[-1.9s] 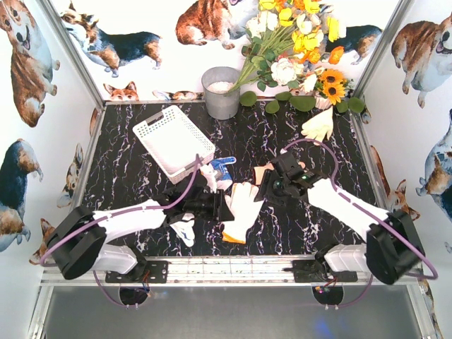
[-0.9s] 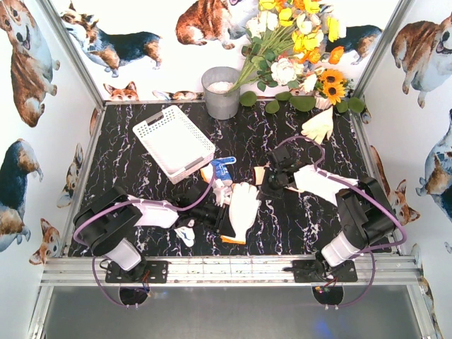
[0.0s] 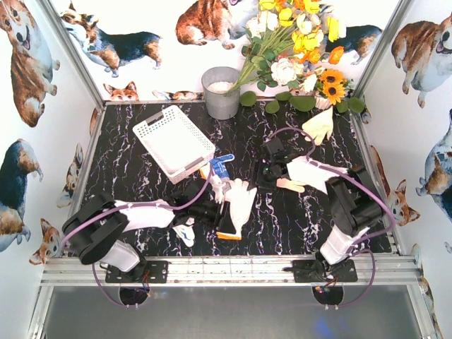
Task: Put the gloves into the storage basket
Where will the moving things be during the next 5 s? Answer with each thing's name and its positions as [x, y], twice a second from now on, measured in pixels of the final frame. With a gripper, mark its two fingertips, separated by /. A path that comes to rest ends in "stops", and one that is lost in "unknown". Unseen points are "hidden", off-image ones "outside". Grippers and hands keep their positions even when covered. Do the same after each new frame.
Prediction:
robot's left gripper: [230, 230]/[235, 232] [227, 208]/[234, 210] [224, 219]/[228, 220] [226, 225]/[228, 225] [227, 225]/[229, 226] [224, 225]/[226, 225] [210, 199]/[221, 204] [224, 206]/[236, 224] [231, 206]/[242, 229] [239, 209]/[243, 219] [239, 213]/[239, 214]
robot's right gripper: [248, 189]/[257, 191] [247, 186]/[261, 191] [243, 214]/[256, 221] [241, 226]/[248, 231] [233, 229]/[240, 233] [235, 229]/[235, 229] [240, 214]/[240, 214] [246, 213]/[246, 213] [243, 209]/[243, 209] [242, 209]/[242, 209] [240, 202]/[246, 211]

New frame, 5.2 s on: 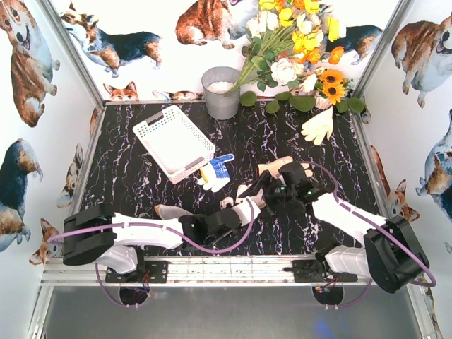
white glove with orange cuff: [244, 203] [240, 205] [239, 206] [237, 205] [228, 190] [208, 165] [191, 155] [190, 154] [197, 152] [202, 152] [207, 155]
robot's left gripper: [238, 215]/[238, 216] [236, 217]/[237, 218] [234, 219]/[234, 220] [232, 220]/[233, 220] [231, 210]/[231, 210] [206, 189]/[206, 189] [195, 180]/[209, 189] [178, 165]/[200, 174] [167, 158]/[185, 158] [183, 152]/[189, 150] [191, 158]/[192, 153]
robot's right gripper: [240, 197]/[251, 214] [235, 204]/[245, 218] [238, 203]/[243, 211] [241, 207]/[241, 208] [228, 188]/[229, 188] [197, 169]/[198, 169] [182, 164]/[183, 164] [185, 158]/[186, 158] [188, 151]/[188, 150] [196, 153]/[196, 153] [200, 156]/[200, 155]

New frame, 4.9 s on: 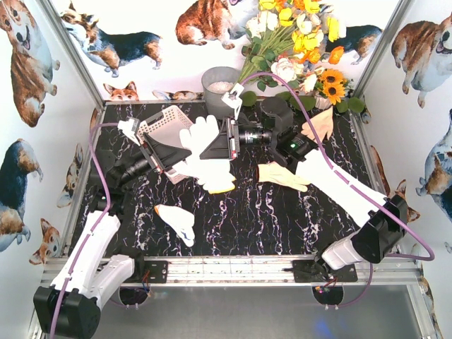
white glove with orange cuff: [207, 154] [208, 157] [205, 157] [198, 158] [192, 163] [190, 156] [191, 152] [190, 151] [191, 154] stops
robot's left gripper: [190, 156]/[191, 151] [206, 167]/[205, 164] [207, 169]/[207, 167] [205, 165]/[205, 165] [201, 163]/[201, 163] [196, 147]/[196, 147] [199, 147]/[199, 147] [200, 148]/[200, 147] [201, 155]/[199, 147] [202, 152]/[199, 140] [203, 150]/[199, 139]
robot's right gripper: [200, 156]/[200, 156] [200, 159]/[200, 158] [196, 152]/[196, 152] [194, 151]/[194, 151] [195, 149]/[202, 151] [215, 157]/[224, 161] [201, 169]/[208, 172] [194, 164]/[198, 167] [190, 169]/[190, 170] [188, 170]/[188, 171] [185, 177]/[185, 178]

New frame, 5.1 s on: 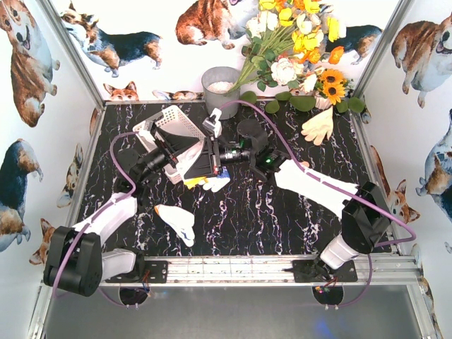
white glove with orange cuff: [188, 155] [184, 150] [181, 143] [179, 136] [177, 137] [177, 140] [176, 145] [177, 148] stops
blue-dotted glove with yellow cuff: [215, 173] [215, 173] [215, 173] [215, 173] [215, 173] [215, 173] [216, 173] [219, 174] [223, 175] stops
robot's left gripper: [202, 149]/[199, 139] [193, 137]/[192, 134] [184, 126]/[185, 123] [182, 119]/[185, 117] [177, 122]/[180, 120] [173, 134]/[177, 132] [171, 142]/[175, 139] [170, 139]/[174, 137] [166, 140]/[175, 135] [152, 134]/[168, 129] [168, 147]/[178, 145]
robot's right gripper: [184, 178]/[185, 178] [181, 178]/[181, 179] [181, 166]/[182, 167] [182, 151]/[183, 152] [178, 151]/[179, 151] [179, 153]/[179, 154] [178, 154]/[182, 156] [183, 155]/[193, 157] [186, 133]/[198, 133] [197, 146]/[209, 145] [228, 144]/[240, 146]

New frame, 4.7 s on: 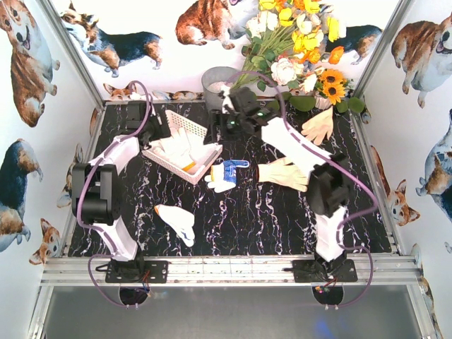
white glove with blue underside: [178, 222] [178, 222] [178, 222] [178, 222] [178, 222] [178, 222] [179, 218] [189, 209] [210, 206] [230, 204] [231, 209]
robot's left gripper: [154, 134]/[169, 131] [178, 154]/[186, 153] [192, 161]/[199, 160] [195, 157]/[204, 154] [164, 130]/[184, 129] [153, 198]/[170, 188] [168, 210]/[170, 208] [184, 189]/[184, 189] [222, 180]/[222, 180] [233, 195]/[233, 195] [232, 202]/[232, 202]
robot's right gripper: [205, 142]/[218, 142] [239, 152]/[252, 154] [244, 150]/[257, 154] [246, 152]/[259, 155] [265, 169]/[278, 173] [262, 180]/[274, 185] [262, 181]/[273, 186] [262, 183]/[275, 188] [247, 176]/[256, 175] [242, 187]/[244, 179] [236, 200]/[232, 191]

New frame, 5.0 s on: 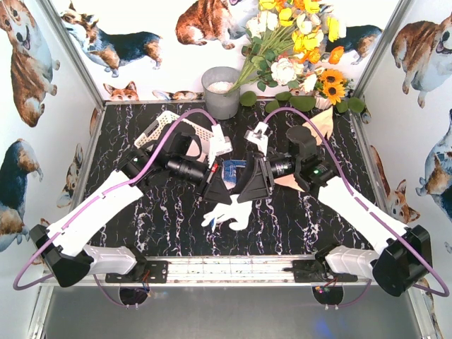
white glove with blue underside: [231, 210] [228, 206] [236, 208] [242, 209] [246, 214] [250, 219] [253, 221] [254, 221] [253, 221] [253, 218] [256, 216]
robot's left gripper: [232, 202]/[232, 202] [224, 194]/[224, 194] [200, 173]/[215, 182] [181, 161]/[200, 164] [203, 183]/[219, 186] [214, 207]/[226, 206] [223, 216]/[232, 215] [230, 212]/[234, 212] [237, 208]/[237, 208] [245, 196]/[245, 196] [255, 189]/[256, 189]
robot's right gripper: [237, 200]/[233, 192] [237, 200]/[237, 200] [236, 195]/[237, 195] [238, 189]/[239, 189] [263, 215]/[263, 216] [259, 215]/[264, 221] [270, 213]/[280, 222] [270, 220]/[282, 228] [267, 225]/[279, 232] [258, 228]/[263, 232] [264, 231]/[268, 234]

